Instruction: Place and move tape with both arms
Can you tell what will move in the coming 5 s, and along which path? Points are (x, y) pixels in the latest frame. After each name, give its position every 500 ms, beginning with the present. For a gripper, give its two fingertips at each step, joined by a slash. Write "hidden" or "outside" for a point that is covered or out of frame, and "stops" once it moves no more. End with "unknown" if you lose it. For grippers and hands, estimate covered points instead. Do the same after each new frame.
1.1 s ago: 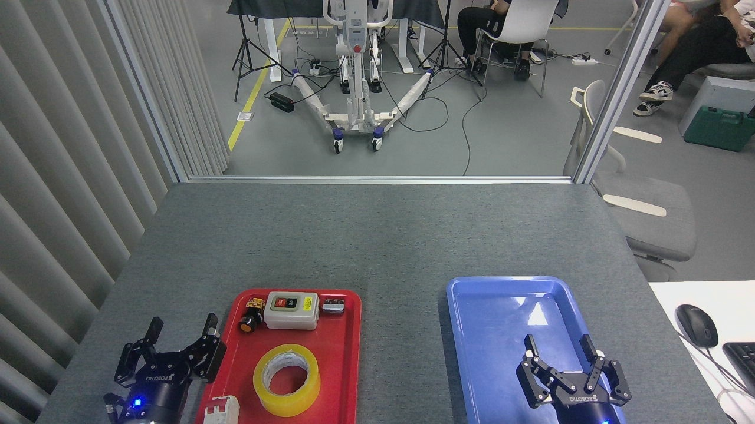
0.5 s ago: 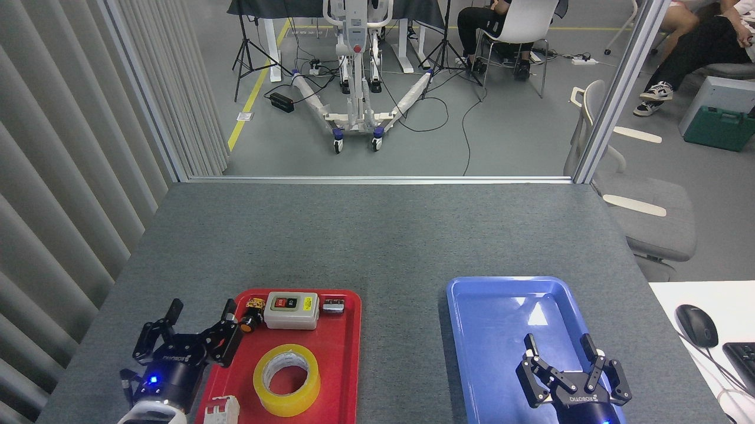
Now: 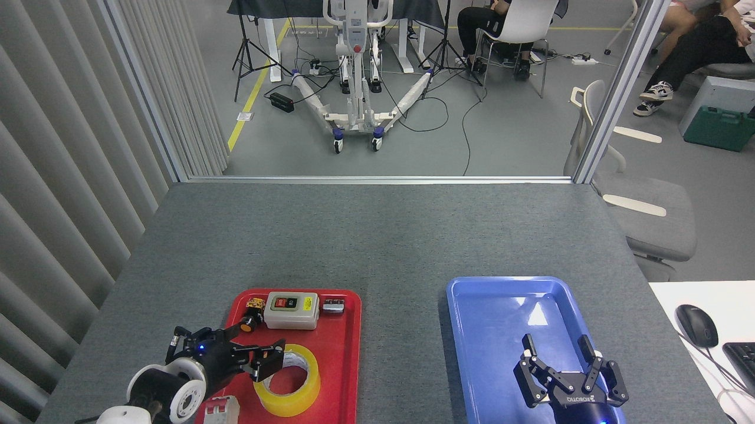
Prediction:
yellow tape roll: (287, 379) (287, 379) (290, 382) (330, 334) (393, 315) (422, 335) (422, 341) (424, 341) (459, 326) (542, 329) (537, 349)
robot's left gripper: (243, 328)/(285, 343) (257, 345)/(289, 368) (275, 365)/(275, 365) (313, 324)/(313, 324) (388, 303)/(388, 303) (413, 326)/(413, 326) (412, 330)/(414, 331) (403, 329)/(412, 335) (342, 288)/(348, 290) (226, 301)/(272, 306) (211, 307)/(259, 310)
robot's right gripper: (577, 336)/(526, 336) (574, 338)/(523, 338) (575, 339)/(524, 339) (577, 338)/(526, 339) (563, 325)/(514, 334) (451, 349)/(422, 401) (426, 371)/(416, 392) (419, 381)/(419, 381) (452, 338)/(452, 338) (529, 346)/(529, 346) (568, 359)/(519, 363)

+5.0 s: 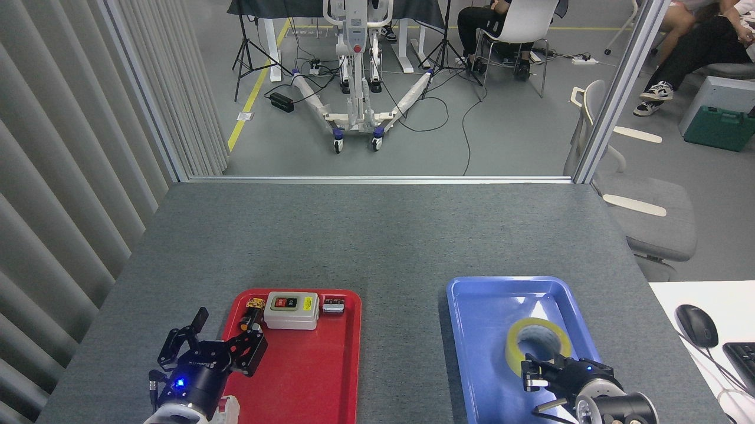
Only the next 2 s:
yellow tape roll: (538, 349) (517, 367) (526, 373) stops
robot's right gripper: (568, 360)/(519, 364) (599, 291)/(546, 294) stops

